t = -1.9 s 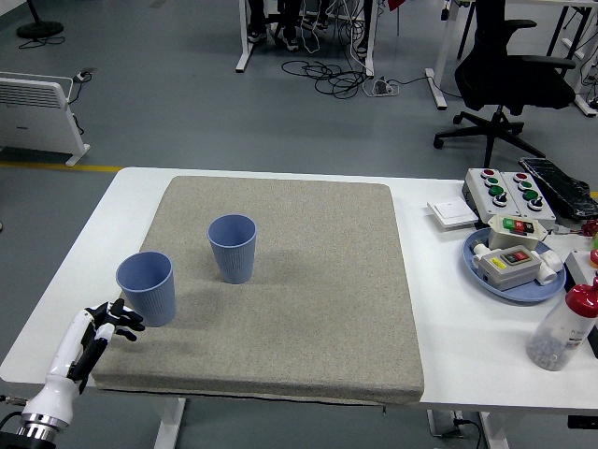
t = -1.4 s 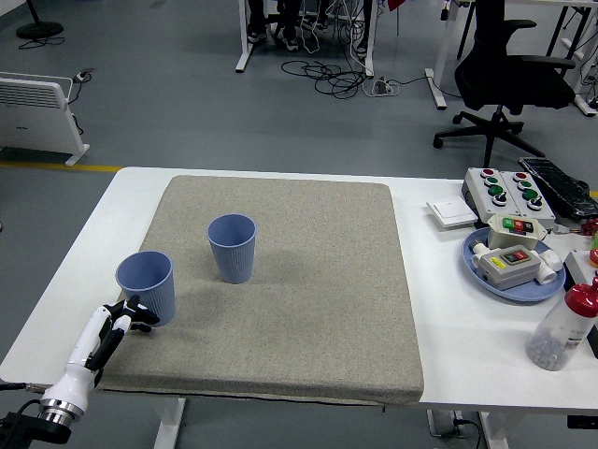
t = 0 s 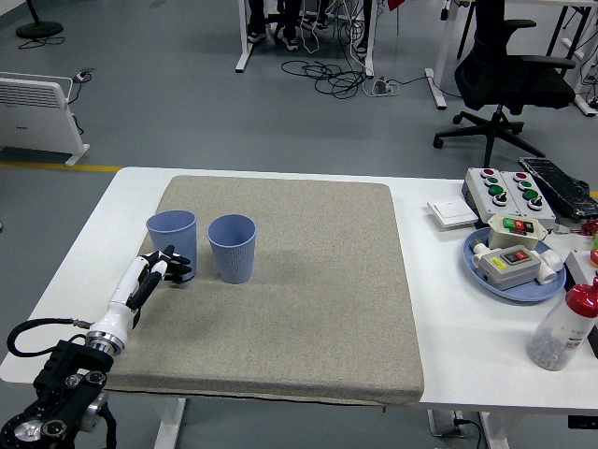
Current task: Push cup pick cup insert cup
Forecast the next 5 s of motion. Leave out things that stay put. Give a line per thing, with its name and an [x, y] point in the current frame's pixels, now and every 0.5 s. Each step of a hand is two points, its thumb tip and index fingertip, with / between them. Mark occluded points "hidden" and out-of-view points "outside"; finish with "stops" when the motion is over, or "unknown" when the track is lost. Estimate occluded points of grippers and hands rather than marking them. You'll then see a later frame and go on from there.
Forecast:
blue ribbed cup: [233, 248] [233, 248] [233, 248] [233, 248] [233, 248] [233, 248] [233, 248] [233, 248] [238, 245] [230, 220] [197, 172]
white and black robot hand: [171, 248]/[189, 261] [170, 249]/[187, 262] [168, 246]/[185, 259] [171, 240]/[187, 254] [183, 217]/[192, 226] [200, 181]/[195, 181] [263, 266]/[265, 200] [241, 264]/[255, 209] [241, 255]/[256, 210] [234, 230]/[249, 183] [203, 184]/[215, 133]

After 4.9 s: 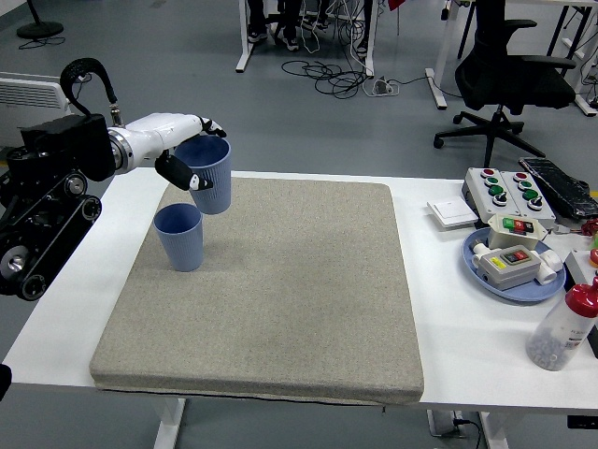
blue ribbed cup: [206, 173] [182, 180] [176, 200] [177, 222] [178, 229] stops
white and black robot hand: [211, 185]/[224, 135] [189, 190]/[199, 141] [180, 205]/[186, 159] [183, 200]/[174, 151] [174, 159]/[158, 109] [91, 139]/[107, 135] [52, 220]/[75, 205] [53, 240]/[75, 226] [59, 240]/[81, 226] stops

